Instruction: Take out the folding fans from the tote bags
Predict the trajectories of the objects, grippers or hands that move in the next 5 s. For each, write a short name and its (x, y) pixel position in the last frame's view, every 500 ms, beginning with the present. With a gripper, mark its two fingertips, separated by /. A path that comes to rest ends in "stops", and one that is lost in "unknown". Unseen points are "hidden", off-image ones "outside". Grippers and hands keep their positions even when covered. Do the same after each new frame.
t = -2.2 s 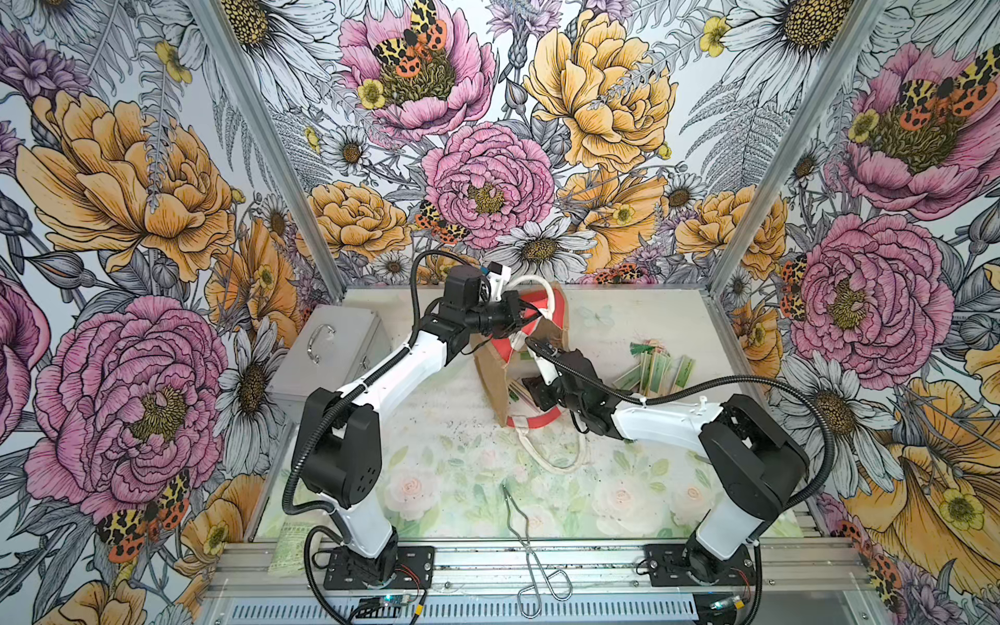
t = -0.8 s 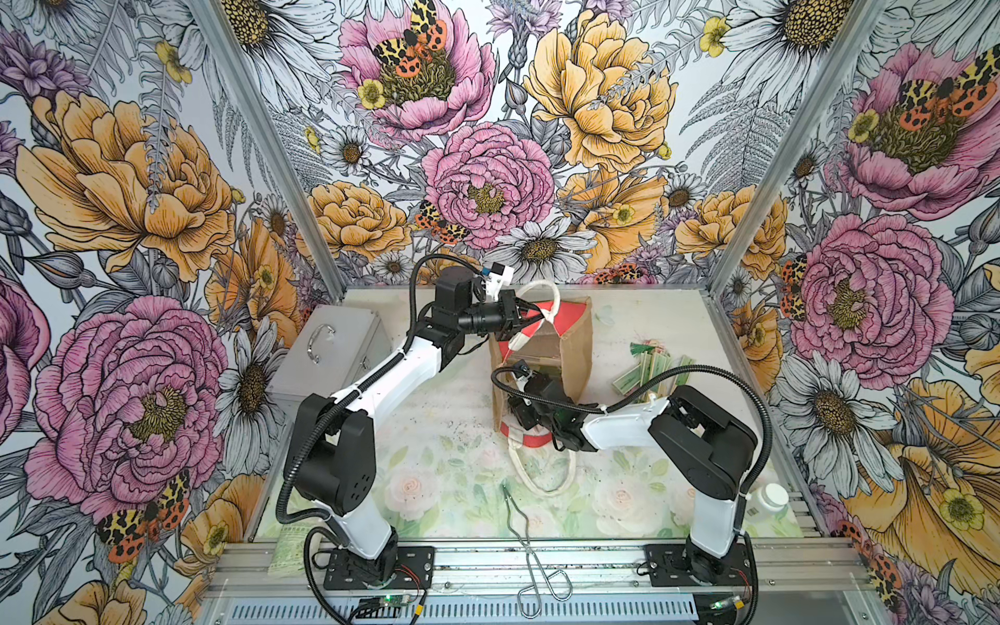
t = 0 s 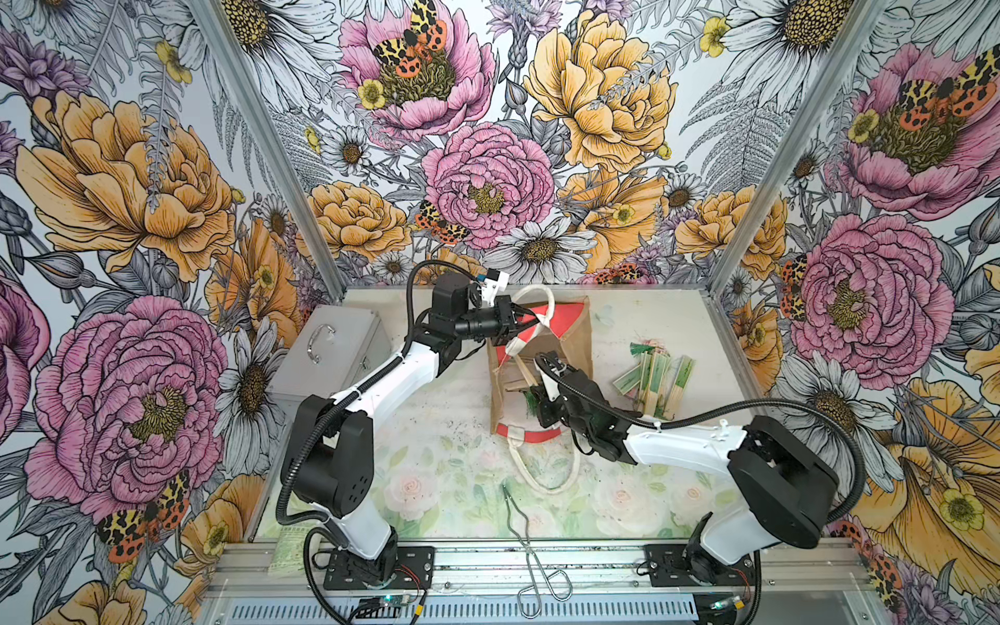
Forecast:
purple bamboo folding fan: (530, 380) (552, 383) (560, 377) (560, 366) hidden hidden hidden hidden (558, 380) (559, 387) (586, 390)
green bamboo folding fan: (534, 386) (544, 398) (548, 399) (547, 396) hidden hidden hidden hidden hidden (561, 402) (551, 399)
robot's left gripper: (542, 318)/(542, 317) (541, 311)/(541, 311) (563, 317)/(563, 317) (565, 317)/(565, 316) (564, 312)/(564, 312) (565, 319)/(565, 319) (570, 316)/(570, 315) (568, 321)/(568, 320) (564, 315)/(564, 314) (550, 310)/(550, 309) (547, 309)/(546, 308)
robot's right gripper: (532, 389)/(535, 388) (560, 401)/(563, 400) (563, 387)/(569, 385) (556, 361)/(563, 360) (548, 346)/(566, 346) (541, 364)/(562, 364) (538, 366)/(559, 365) (543, 371)/(554, 370) (552, 376)/(554, 376) (556, 385)/(558, 384) (582, 392)/(583, 392)

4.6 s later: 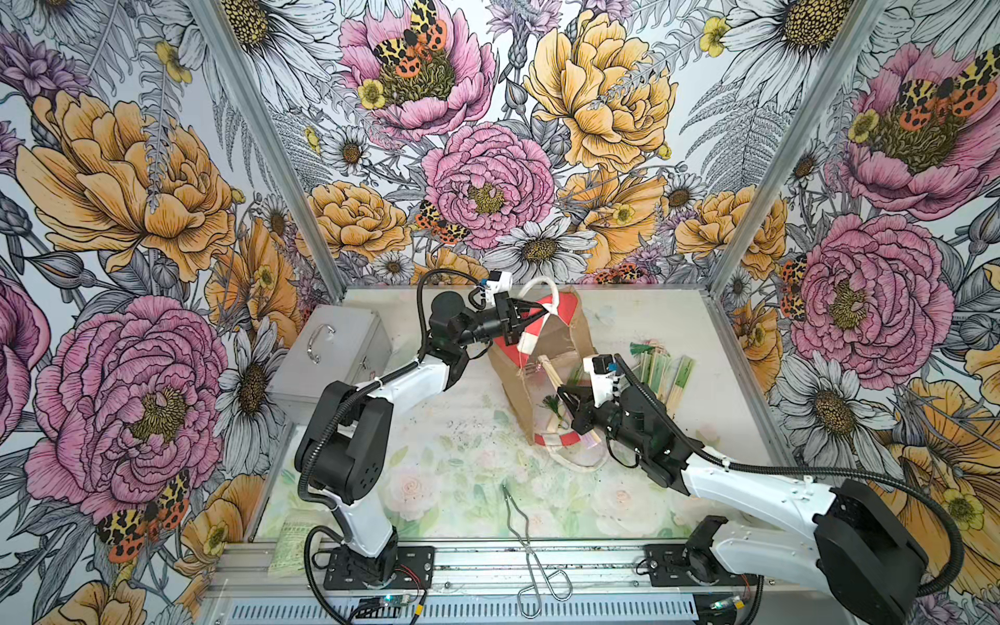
purple bamboo folding fan: (559, 389) (592, 391) (657, 362) (664, 366) (658, 384) stops
green bamboo folding fan: (561, 402) (548, 398) (543, 394) (541, 392) (539, 395) (539, 395) (537, 395) (534, 398) hidden hidden hidden
robot's right gripper: (559, 390)/(560, 389) (592, 393)/(593, 392) (695, 361)/(697, 361) (671, 346)/(673, 346) (639, 374)/(653, 376) (619, 344)/(638, 344) (537, 386)/(552, 377) (518, 383)/(540, 382) (520, 390)/(541, 394) (532, 396)/(551, 400) (541, 403)/(548, 405)

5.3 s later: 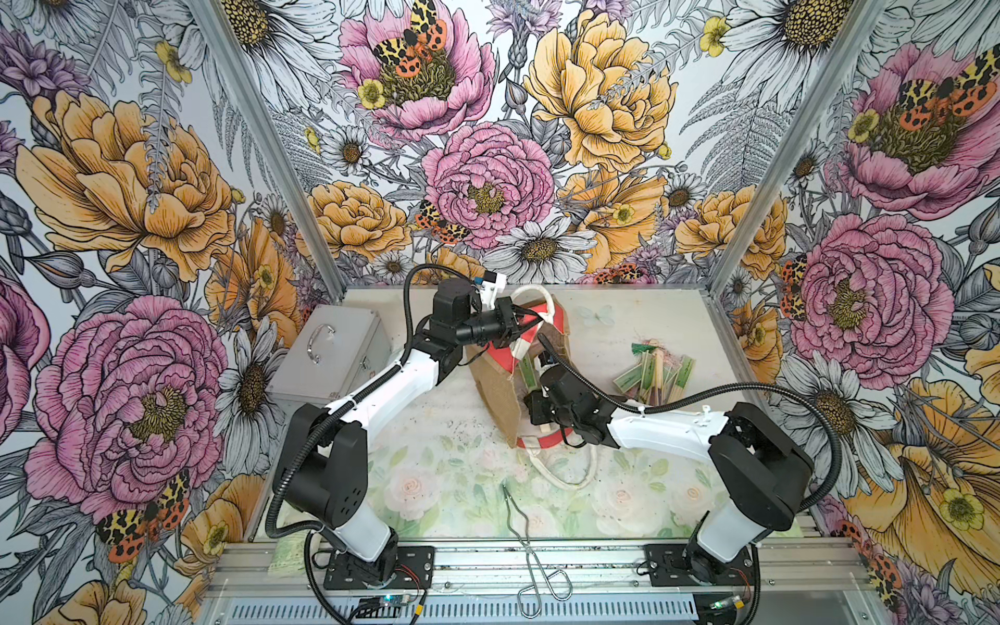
burlap tote bag with red trim: (523, 370) (519, 367) (517, 366) (519, 366) (520, 367) (520, 367) (520, 367) (521, 367) (527, 366) (534, 366) (546, 362)
green bamboo folding fan: (531, 383) (542, 384) (592, 363) (647, 348) (647, 384) stops
robot's left gripper: (543, 318)/(543, 317) (530, 309)/(531, 308) (523, 307)/(524, 306) (526, 308)/(526, 308) (527, 308)/(527, 308) (529, 309)/(529, 308) (530, 308)/(530, 308) (530, 305)/(530, 304) (531, 305)/(531, 304) (544, 316)/(544, 315) (557, 325)/(557, 325)
robot's right gripper: (526, 400)/(533, 399) (540, 411)/(547, 408) (602, 391)/(609, 388) (639, 363)/(648, 365) (640, 378)/(653, 382) (645, 348)/(669, 356) (570, 368)/(589, 363) (514, 394)/(534, 385) (521, 377)/(542, 377) (518, 358)/(533, 366) (525, 347)/(536, 357)

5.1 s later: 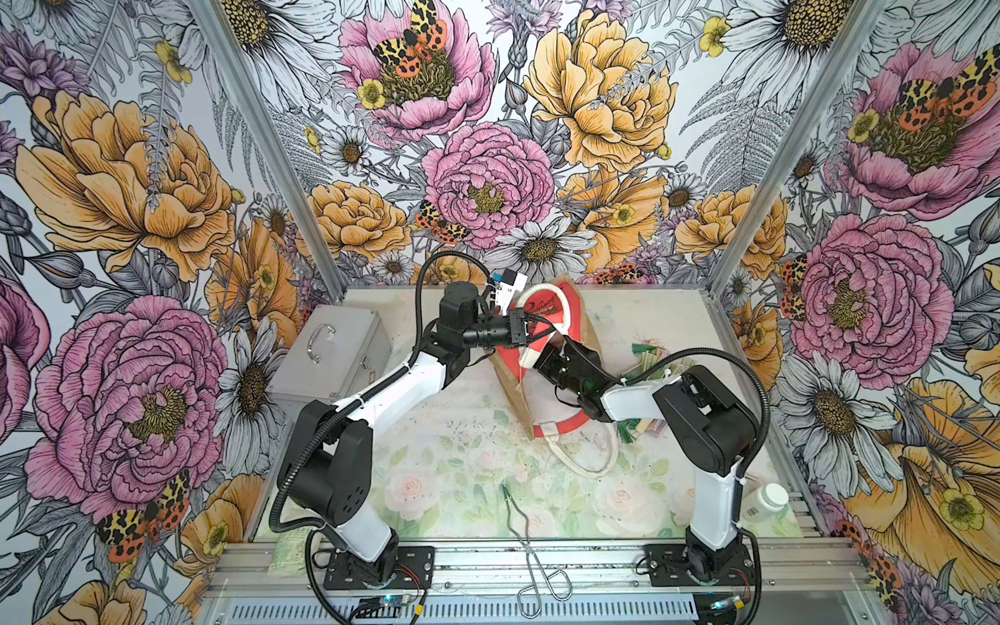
pale bamboo folding fan with pink tassel: hidden hidden hidden hidden hidden hidden hidden hidden (534, 399) (538, 411) (541, 419)
robot's left gripper: (558, 328)/(559, 328) (568, 346)/(568, 346) (571, 349)/(572, 349) (560, 328)/(560, 328) (553, 327)/(554, 326) (546, 322)/(546, 321) (546, 320)/(547, 319) (547, 320)/(547, 319) (547, 319)/(547, 318) stops
robot's right gripper: (527, 346)/(538, 356) (536, 340)/(542, 351) (538, 336)/(542, 345) (521, 342)/(528, 344) (522, 356)/(533, 355) (515, 356)/(530, 349) (516, 357)/(535, 351) (517, 352)/(538, 347) (538, 342)/(560, 337) (529, 363)/(550, 355) (527, 406)/(545, 401)

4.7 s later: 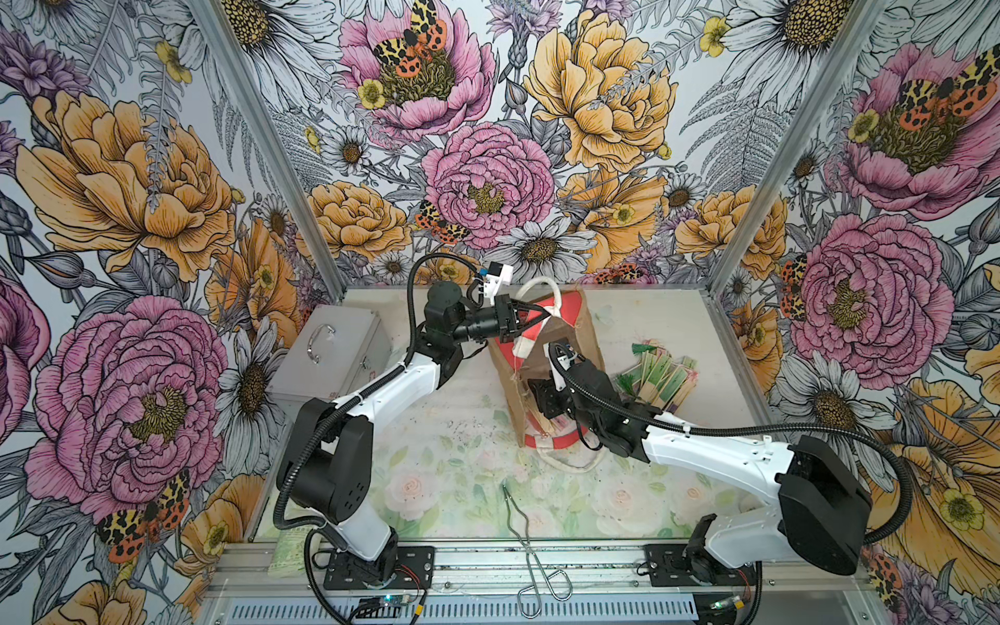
burlap tote bag with red trim: (547, 369) (553, 374) (551, 375) (546, 376) (548, 377) (546, 374) (545, 374) (545, 375) (544, 375) (534, 380) (521, 382)
robot's right gripper: (530, 382)/(549, 375) (522, 413)/(539, 408) (525, 419)/(539, 414) (524, 420)/(531, 418) (527, 417)/(534, 415) (530, 404)/(536, 402) (528, 418)/(541, 414) (527, 421)/(544, 417) (524, 423)/(540, 418) (515, 432)/(528, 429) (503, 432)/(509, 431)

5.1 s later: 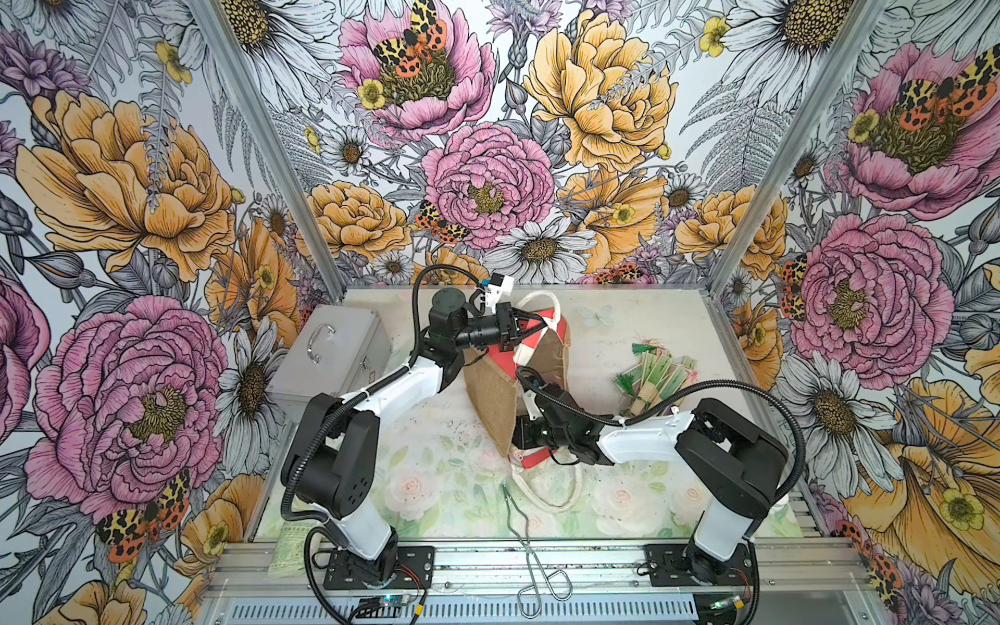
burlap tote bag with red trim: (519, 383) (514, 382) (510, 380) (506, 378) (502, 375) (498, 369) (493, 360) (501, 355) (512, 354) stops
pale bamboo folding fan with pink tassel: hidden hidden hidden hidden hidden (523, 377) (581, 373) (646, 373) (658, 393) stops
pink folding fan: hidden hidden hidden hidden hidden (509, 416) (506, 407) (507, 398) (512, 395) hidden hidden
robot's left gripper: (548, 322)/(548, 322) (536, 319)/(536, 318) (536, 321)/(536, 320) (535, 322)/(535, 322) (519, 314)/(519, 313) (510, 307)/(510, 307) (490, 294)/(490, 293) (497, 295)/(497, 294) (508, 293)/(508, 293) (515, 298)/(515, 297) (517, 296)/(517, 295)
robot's right gripper: (501, 432)/(506, 432) (493, 434)/(500, 434) (485, 439)/(494, 439) (482, 442)/(485, 442) (495, 437)/(499, 437) (522, 415)/(526, 414) (574, 427)/(578, 425) (649, 390)/(656, 393) (648, 395)/(675, 404) (617, 372)/(638, 366) (529, 389)/(545, 376)

